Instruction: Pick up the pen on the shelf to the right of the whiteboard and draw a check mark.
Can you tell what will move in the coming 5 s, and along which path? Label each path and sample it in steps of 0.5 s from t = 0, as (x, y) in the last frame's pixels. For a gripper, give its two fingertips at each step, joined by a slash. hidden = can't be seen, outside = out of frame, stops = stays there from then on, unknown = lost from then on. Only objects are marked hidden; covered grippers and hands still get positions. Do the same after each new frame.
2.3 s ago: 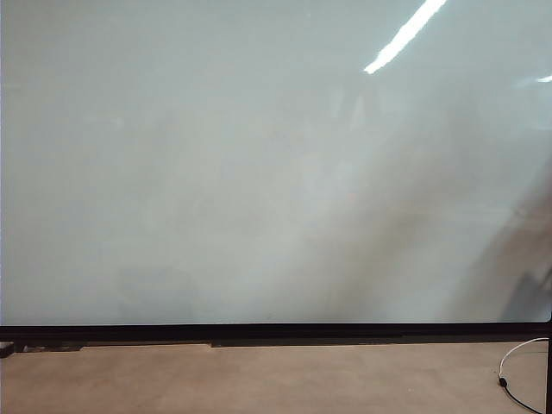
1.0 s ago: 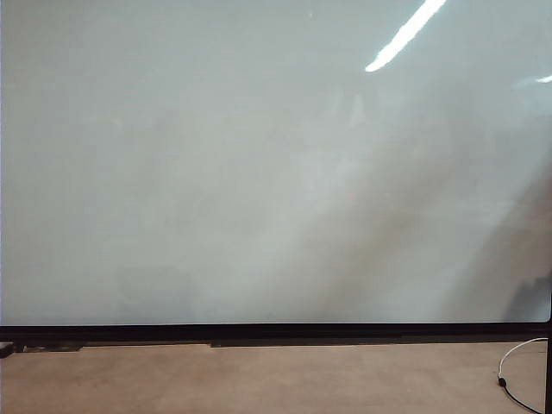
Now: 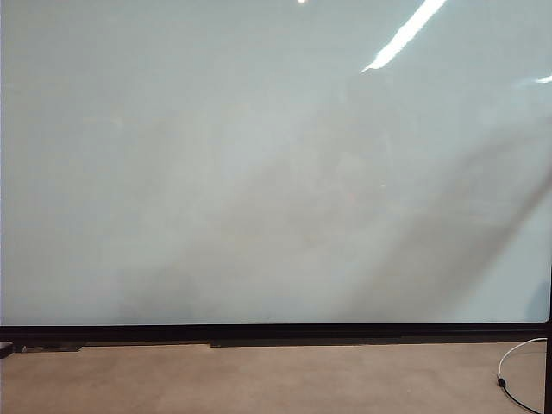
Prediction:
black and white marker pen: hidden hidden (519, 91) (425, 121) (354, 137) (320, 137) (323, 147) (333, 148) (338, 150) (341, 162) (347, 173)
robot's right gripper: outside outside (535, 68)/(541, 71) (445, 109)/(450, 113) (361, 138)/(365, 142) (331, 128)/(335, 131) (336, 139)/(340, 142) (347, 141)/(351, 143) (350, 142)/(355, 145) (353, 153)/(358, 156) (359, 163)/(363, 165)

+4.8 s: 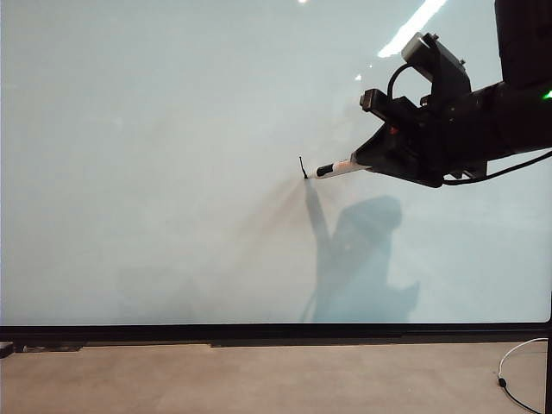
black and white marker pen: (342, 167) (352, 178) (356, 183) (359, 180) (365, 166) (371, 159) (388, 143) (402, 129) (413, 114) (437, 103) (488, 100)
robot's right gripper: (356, 159)/(360, 162) (367, 174)/(371, 176) (368, 175)/(373, 177) (373, 169)/(378, 172) (380, 151)/(385, 153) (386, 145)/(391, 147) (409, 124)/(414, 126) (417, 111)/(422, 113) (431, 93)/(436, 95) (439, 90)/(444, 92) (501, 73)/(507, 74)

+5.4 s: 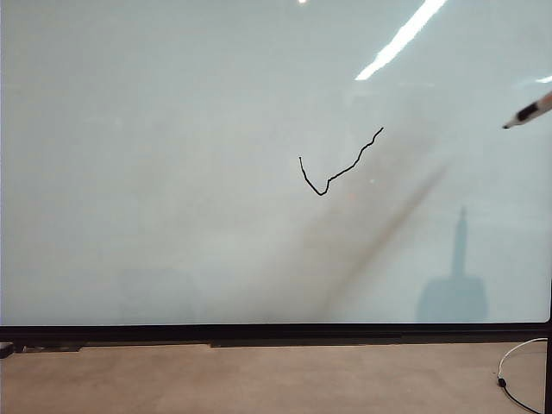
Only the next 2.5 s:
black and white marker pen: (548, 102) (550, 121) hidden hidden hidden hidden

